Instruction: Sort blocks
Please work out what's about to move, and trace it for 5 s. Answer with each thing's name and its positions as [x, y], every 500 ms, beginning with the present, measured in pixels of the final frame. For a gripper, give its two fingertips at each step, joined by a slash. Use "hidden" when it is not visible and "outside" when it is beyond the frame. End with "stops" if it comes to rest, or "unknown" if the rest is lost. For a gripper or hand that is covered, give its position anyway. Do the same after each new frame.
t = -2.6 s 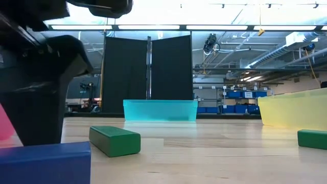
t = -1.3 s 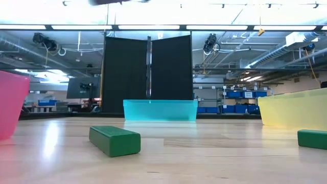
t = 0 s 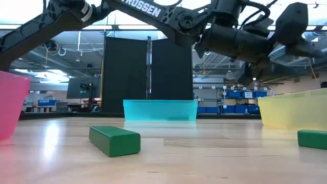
robot's left gripper: [298, 68]/[324, 51] outside outside outside outside outside outside outside outside outside outside
robot's right gripper: outside outside outside outside/[267, 12] outside outside outside outside [289, 12]/[265, 35] outside outside

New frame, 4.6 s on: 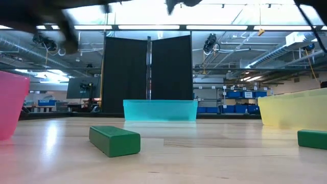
green block: [114, 141] [114, 141] [114, 141] [114, 141] [116, 141] [142, 115] [177, 75] [169, 94] [161, 113] [159, 117] [159, 117]
robot's left gripper: outside outside outside [124, 61]/[103, 51] [128, 128]/[87, 134] [127, 146]/[116, 149] [179, 67]/[180, 67] [159, 80]/[163, 80] [152, 83]/[161, 81] [149, 17]/[154, 10] [135, 15]/[139, 4]
robot's right gripper: outside outside outside/[117, 20] outside/[221, 6] outside outside outside outside/[230, 1] [218, 7]/[221, 20] [193, 12]/[193, 28] [257, 52]/[250, 71]

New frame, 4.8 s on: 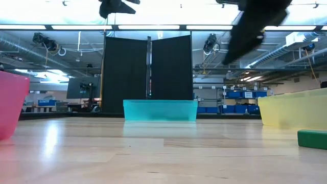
green block: [315, 139] [315, 139] [316, 138] hidden hidden hidden hidden hidden hidden [258, 81] [140, 48]
robot's left gripper: [136, 12]/[140, 3] [134, 21]/[137, 9] outside outside outside outside outside outside outside outside outside
robot's right gripper: [223, 50]/[220, 65] [292, 76]/[278, 96] outside/[308, 146] outside/[316, 159] [290, 135]/[287, 135] outside outside outside outside [255, 80]/[259, 88] [133, 47]/[139, 49]

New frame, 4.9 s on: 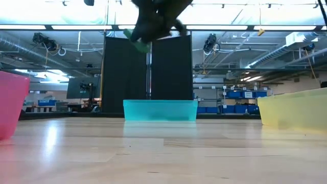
green block: [136, 41] [154, 78] [171, 114] [168, 117] stops
robot's left gripper: outside outside outside [92, 22]/[91, 20] [95, 48]/[95, 48] [92, 55]/[92, 55] [91, 57]/[91, 57] [92, 62]/[92, 62] [92, 60]/[92, 60] [83, 64]/[84, 64] [83, 64]/[84, 64]
robot's right gripper: [133, 41]/[139, 44] [154, 72]/[161, 73] [144, 61]/[153, 65] [195, 38]/[196, 41] [238, 45]/[238, 45] [248, 53]/[248, 53] [253, 49]/[253, 49] [252, 54]/[252, 55] stops

